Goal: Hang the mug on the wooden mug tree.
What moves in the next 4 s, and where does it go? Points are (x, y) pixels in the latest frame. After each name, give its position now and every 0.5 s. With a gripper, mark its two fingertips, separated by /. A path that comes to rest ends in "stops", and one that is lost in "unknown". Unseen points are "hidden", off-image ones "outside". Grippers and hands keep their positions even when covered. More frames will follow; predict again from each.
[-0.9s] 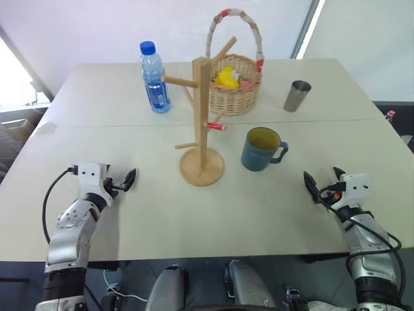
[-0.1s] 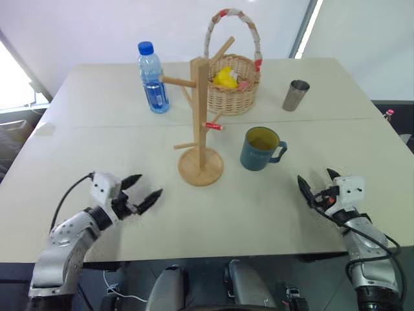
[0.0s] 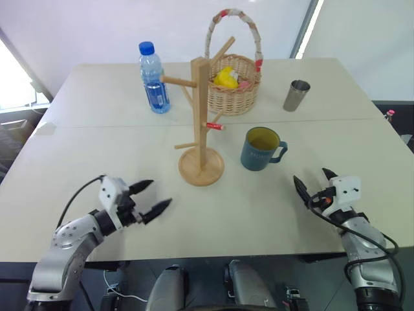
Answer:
teal mug: (261, 148) (261, 148) (261, 149) (260, 154) (237, 171) (225, 157) (219, 152) (215, 152) (207, 151)
left gripper: (155, 180)/(173, 198) (177, 185)/(193, 210) (189, 187)/(203, 217) (188, 186)/(202, 214) (176, 178)/(192, 203) (157, 161)/(175, 184) (153, 154)/(171, 177) (152, 151)/(170, 174) (151, 148)/(169, 170)
right gripper: (294, 176)/(322, 168) (280, 164)/(308, 155) (271, 156)/(294, 148) (274, 152)/(281, 149) (250, 154)/(252, 150) (238, 130)/(239, 124) (230, 125)/(233, 111) (222, 127)/(228, 104) (215, 130)/(224, 97)

